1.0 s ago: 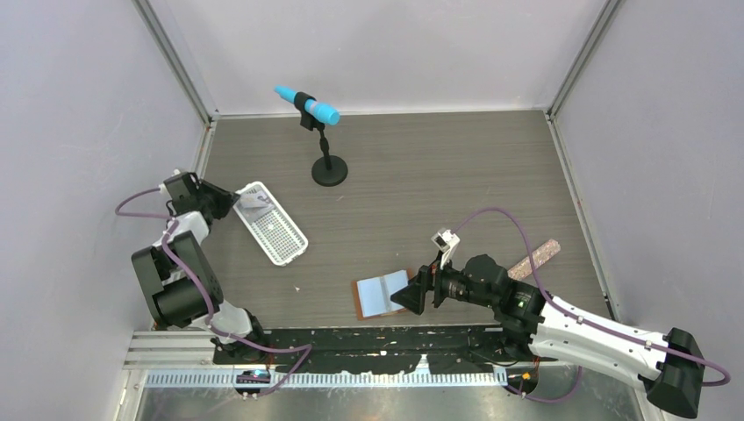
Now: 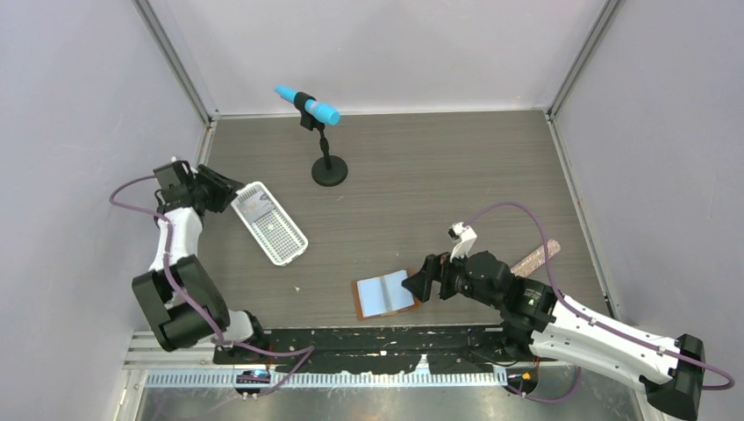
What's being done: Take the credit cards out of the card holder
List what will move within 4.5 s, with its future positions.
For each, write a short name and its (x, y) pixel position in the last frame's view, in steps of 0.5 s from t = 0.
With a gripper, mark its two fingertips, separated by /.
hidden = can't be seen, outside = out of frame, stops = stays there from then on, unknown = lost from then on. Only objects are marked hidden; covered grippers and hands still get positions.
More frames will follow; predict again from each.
robot's left gripper: (237, 193)/(242, 184) (272, 209)/(277, 205) (268, 220)/(269, 219) (262, 216)/(262, 215) (262, 215)/(262, 214) (259, 209)/(259, 209) (260, 185)/(261, 184) (309, 208)/(315, 207) (313, 233)/(333, 241) (310, 241)/(330, 250)
robot's right gripper: (404, 282)/(427, 273) (421, 255)/(451, 253) (416, 256)/(445, 253) (419, 256)/(447, 251) (415, 255)/(445, 249) (419, 252)/(448, 246) (419, 254)/(449, 249) (430, 243)/(461, 240) stops

